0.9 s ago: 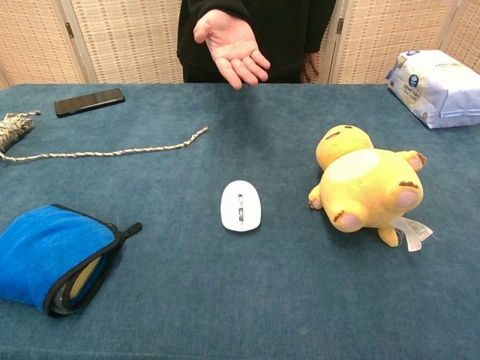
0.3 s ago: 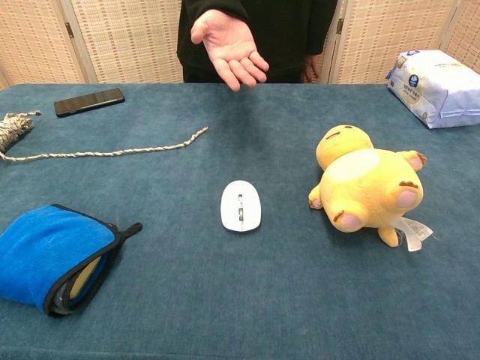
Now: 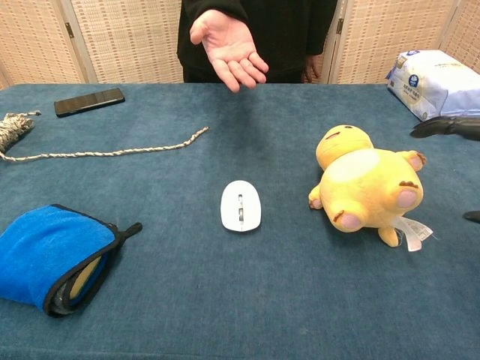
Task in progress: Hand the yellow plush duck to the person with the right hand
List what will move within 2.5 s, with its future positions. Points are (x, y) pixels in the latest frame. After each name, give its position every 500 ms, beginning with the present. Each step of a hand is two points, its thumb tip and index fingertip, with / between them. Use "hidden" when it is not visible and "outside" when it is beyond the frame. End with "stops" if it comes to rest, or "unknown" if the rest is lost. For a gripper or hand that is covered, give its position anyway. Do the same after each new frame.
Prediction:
yellow plush duck: (365, 182) (365, 182) (371, 140) (336, 34) (267, 20) (257, 22)
black and silver robot hand: (463, 216)/(410, 134) (394, 214)/(358, 150) (393, 148)/(372, 103) (360, 32)/(352, 0) (286, 12)/(293, 0) (289, 34)/(311, 0)
human hand on the left: (195, 41)/(235, 91) (194, 44)/(234, 94) (199, 47)/(237, 97) (203, 43)/(244, 95) (209, 28)/(256, 81) (206, 21)/(253, 71)

